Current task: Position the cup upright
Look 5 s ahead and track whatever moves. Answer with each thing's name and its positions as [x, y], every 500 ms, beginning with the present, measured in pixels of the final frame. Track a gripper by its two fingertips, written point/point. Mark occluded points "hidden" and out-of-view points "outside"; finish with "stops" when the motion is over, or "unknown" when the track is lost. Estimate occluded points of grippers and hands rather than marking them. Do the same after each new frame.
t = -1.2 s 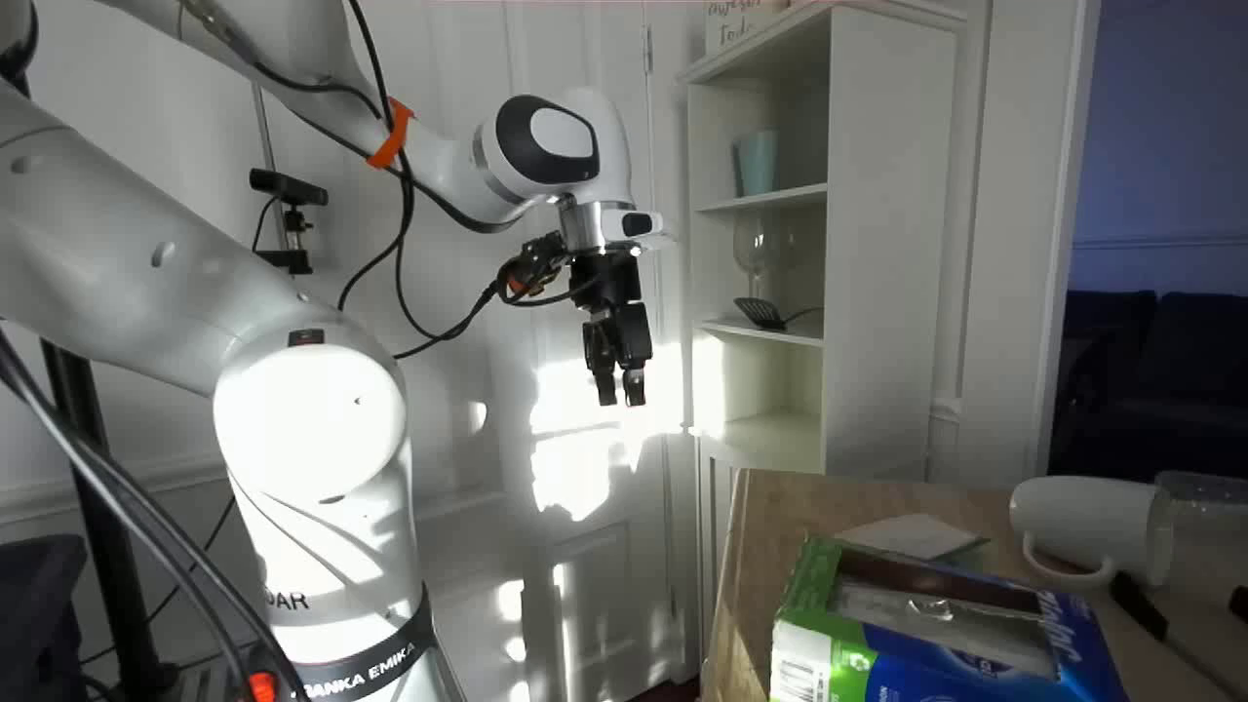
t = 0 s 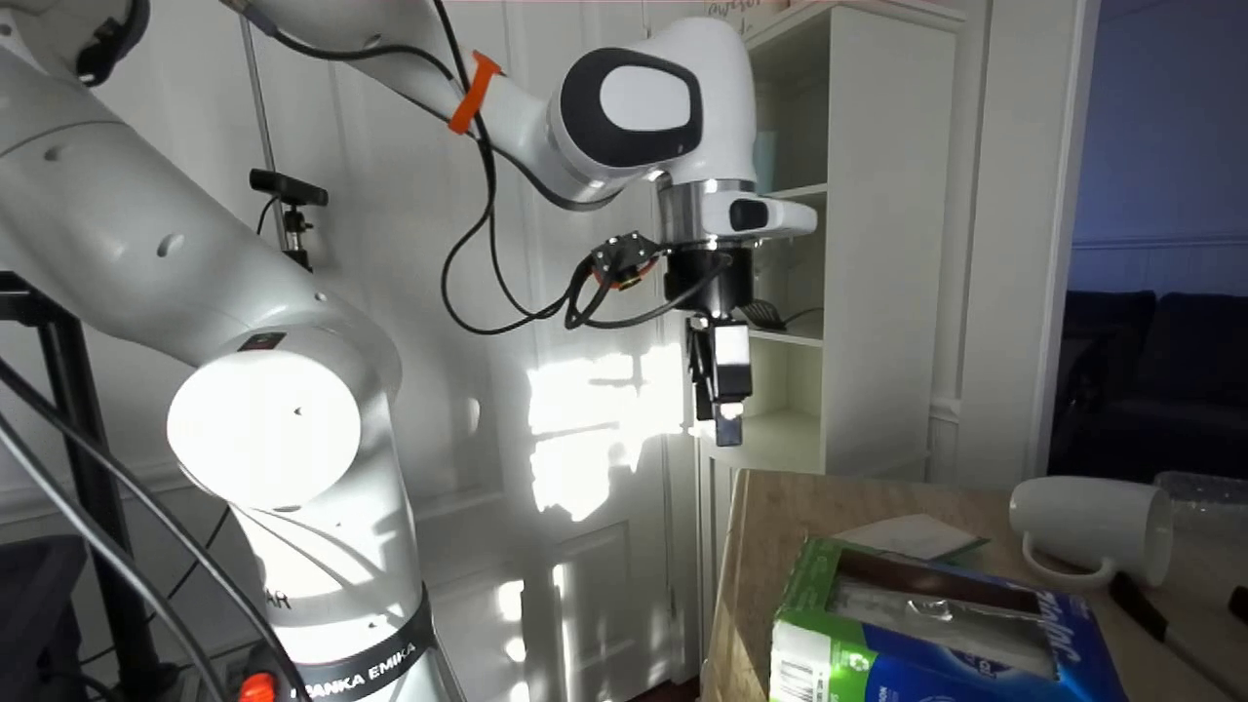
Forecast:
gripper: [728, 442]/[709, 421] [890, 411]/[831, 378] [977, 406]/[898, 364] [986, 408]/[906, 367] [1051, 426]/[968, 375] [1118, 466]/[1025, 406] [1157, 495]/[1057, 433] [1166, 508]/[1066, 447] [1138, 513]/[1059, 455] [1102, 508]/[1058, 468] [1080, 481]/[1068, 469]

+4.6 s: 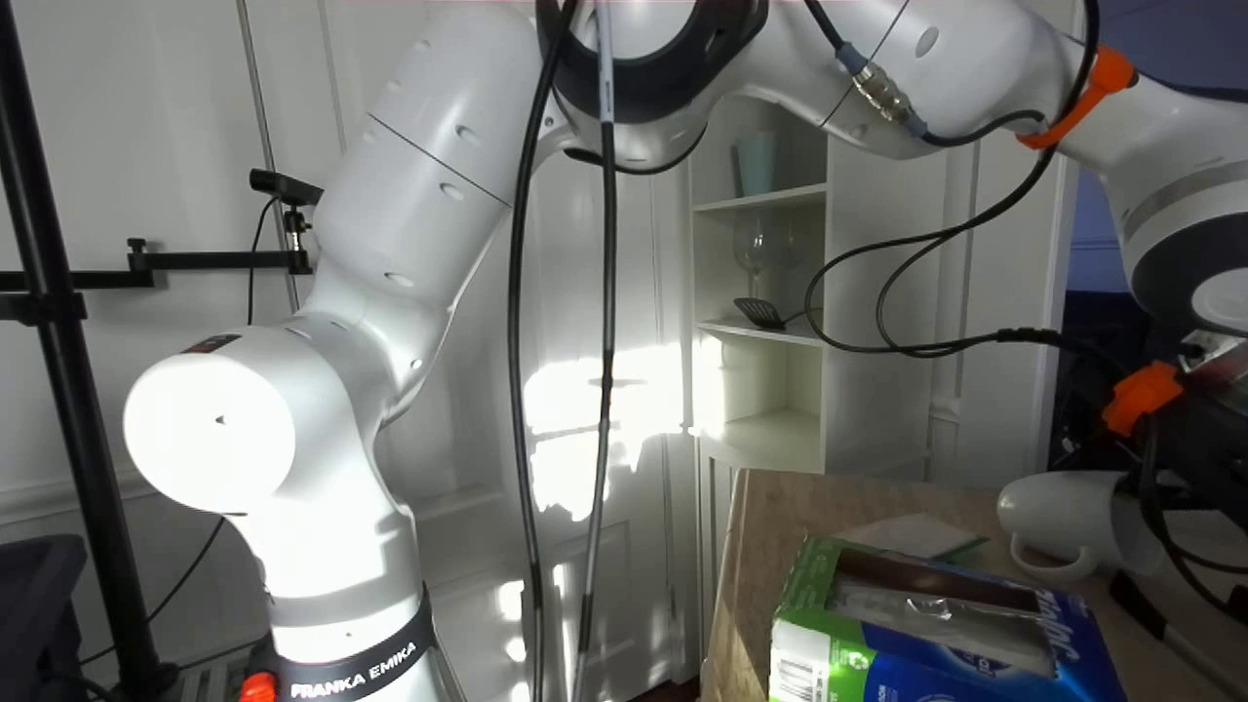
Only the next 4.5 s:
white mug: [1080, 523] [1115, 511] [1150, 499] [1171, 470] [1172, 502] [1174, 517] [1176, 528] stops
gripper: [1094, 502]/[1060, 470] [1080, 477]/[1071, 468] [1105, 462]/[1096, 457] [1109, 442]/[1098, 440] [1112, 480]/[1100, 479] [1108, 494]/[1097, 492] [1118, 504]/[1099, 500] [1167, 493]/[1079, 480] [1188, 413]/[1059, 390] [1166, 331]/[1048, 309]

